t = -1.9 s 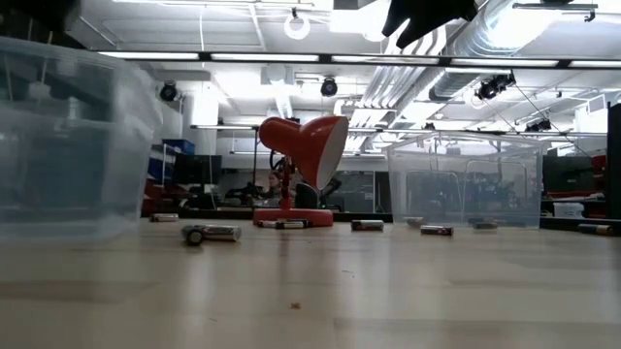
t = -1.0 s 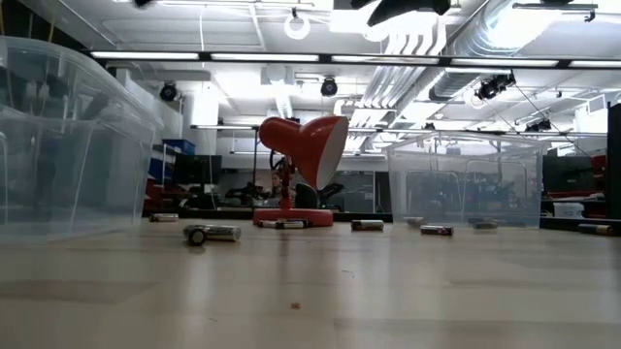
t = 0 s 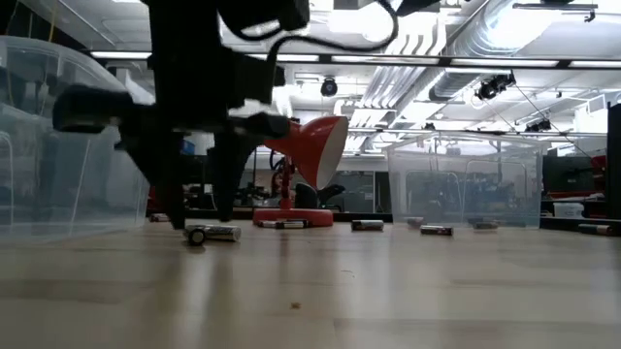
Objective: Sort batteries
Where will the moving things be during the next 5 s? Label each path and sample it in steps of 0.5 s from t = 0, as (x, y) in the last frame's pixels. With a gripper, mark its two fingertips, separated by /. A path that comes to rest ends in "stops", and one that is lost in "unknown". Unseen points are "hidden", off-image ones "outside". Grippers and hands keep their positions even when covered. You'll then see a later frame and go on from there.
dark AA battery: (195, 238) (207, 207) (265, 83) hidden hidden hidden hidden hidden (441, 61) (433, 158) (412, 222)
robot's left gripper: (222, 224)/(182, 230) (197, 246)/(191, 247) (286, 33)/(285, 32) outside outside outside outside outside outside outside outside
robot's right gripper: (389, 0)/(397, 17) (388, 1)/(398, 18) outside outside outside outside outside outside (450, 71)/(453, 71) (432, 135)/(441, 137) (405, 89)/(417, 97)

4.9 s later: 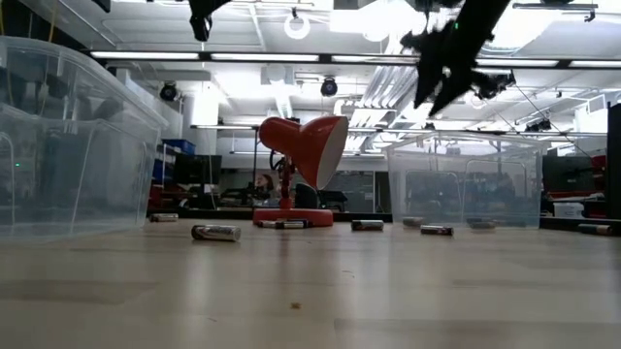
silver and black battery: (437, 231) (437, 231) (437, 231) (437, 231) (437, 231) (394, 203) (289, 134) (183, 66) (119, 24) hidden hidden
robot's left gripper: outside (250, 25)/(252, 6) (262, 34)/(258, 14) (259, 15)/outside outside outside outside outside outside outside outside
robot's right gripper: (414, 110)/(427, 115) (388, 38)/(398, 54) (372, 36)/(384, 55) (426, 121)/(439, 134) (446, 206)/(459, 209) (433, 233)/(444, 231) (426, 223)/(427, 224) (208, 33)/(208, 33) (102, 40)/(104, 43) (130, 14)/(150, 43) (265, 65)/(272, 79)

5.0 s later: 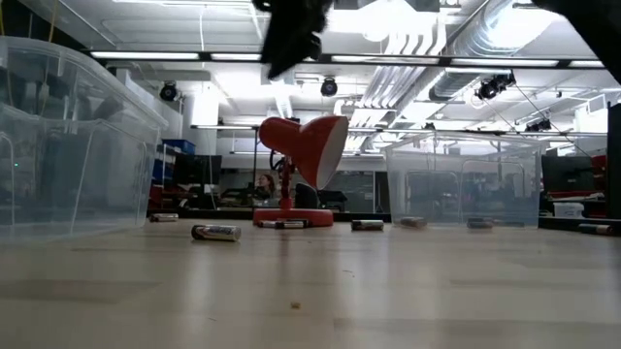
silver and black battery: (215, 233) (215, 233) (215, 233) (200, 145) (178, 77) (120, 110) (33, 221) (18, 221) (6, 221) stops
silver and black battery: (164, 217) (164, 217) (164, 217) (164, 217) (164, 217) (164, 217) (164, 217) (164, 217) (167, 210) (180, 176) (194, 142)
robot's left gripper: outside outside outside outside outside outside (196, 18)/(207, 8) (175, 157)/(188, 155) (161, 202)/(173, 202) (162, 222)/(171, 223) (201, 144)/(202, 143)
robot's right gripper: (265, 65)/(272, 79) (315, 112)/(322, 132) (227, 179)/(240, 184) (218, 249)/(240, 245) (176, 61)/(179, 62) (127, 47)/(150, 70) (226, 2)/(243, 19) outside outside outside outside

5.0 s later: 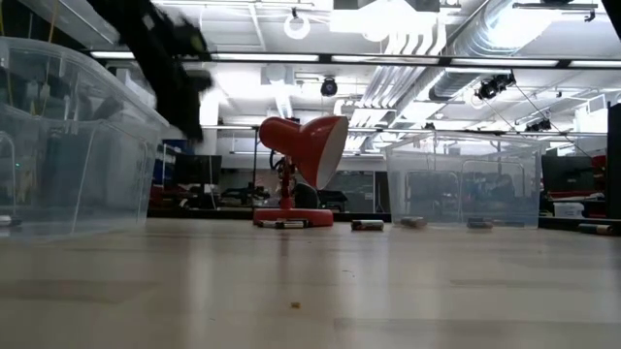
silver and black battery: (194, 142) (134, 122) (85, 107) hidden hidden hidden hidden (91, 224) stops
silver and black battery: (367, 225) (367, 225) (367, 225) (367, 225) (367, 225) (369, 213) (374, 184) (378, 154) (371, 86) (273, 37) (160, 26)
robot's left gripper: (201, 144)/(202, 143) (108, 49)/(109, 46) (97, 105)/(95, 100) (150, 60)/(150, 35) (189, 27)/outside (196, 27)/outside (198, 24)/outside (200, 24)/outside (214, 9)/outside outside outside
robot's right gripper: outside outside/(299, 11) (301, 14)/(315, 22) (381, 49)/(384, 57) (370, 183)/(374, 180) (370, 219)/(366, 210) (369, 239)/(368, 235) (374, 179)/(375, 179) (369, 86)/(370, 87) (265, 31)/(266, 34) (146, 8)/(148, 11)

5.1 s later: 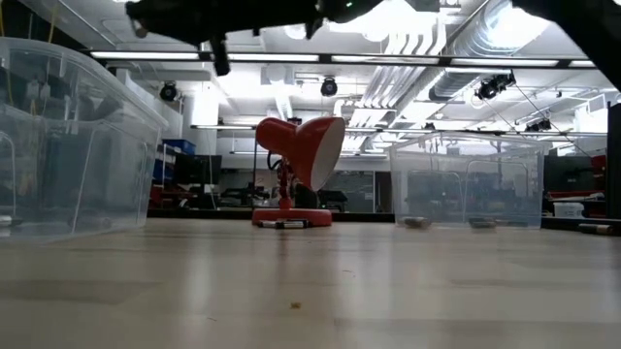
silver and black battery: (91, 224) (91, 224) (76, 225) (77, 225) (85, 224) stops
silver and black battery: (138, 25) hidden (52, 220) (46, 221) stops
silver and black battery: (272, 224) (272, 224) (272, 224) (272, 224) (272, 224) (272, 224) (272, 224) (272, 225) (257, 226) (242, 225) (242, 226)
robot's left gripper: outside outside outside (232, 85)/(234, 72) (265, 173)/(259, 177) (265, 217)/(258, 226) (271, 221)/(264, 231) (268, 230)/(259, 236) (251, 238)/(240, 242) (241, 236)/(224, 243) (237, 238)/(227, 241)
robot's right gripper: (131, 12)/(133, 15) (114, 38)/(125, 56) (207, 14)/(220, 33) (351, 18)/(359, 25) outside outside outside outside outside stops

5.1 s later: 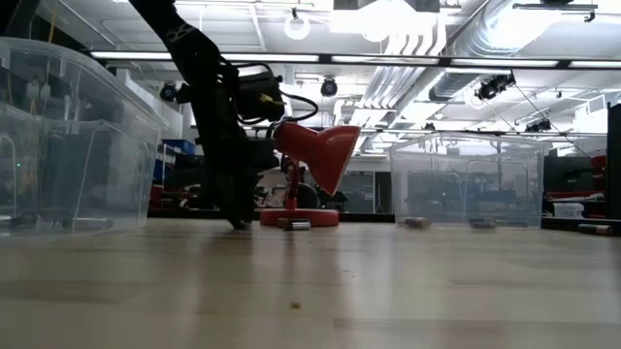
silver and black battery: (243, 226) (239, 217) (252, 196) (330, 237) hidden hidden hidden hidden hidden hidden (568, 178)
robot's left gripper: (237, 239)/(229, 242) (236, 223)/(236, 224) (246, 168)/(246, 168) (231, 72)/(230, 71) (212, 92)/(212, 91) (223, 84)/(223, 84) (219, 84)/(219, 84) (216, 79)/(216, 79) (221, 85)/(221, 85) outside outside
robot's right gripper: outside outside outside outside outside/(610, 30) outside outside outside outside outside (453, 152)/(453, 152)

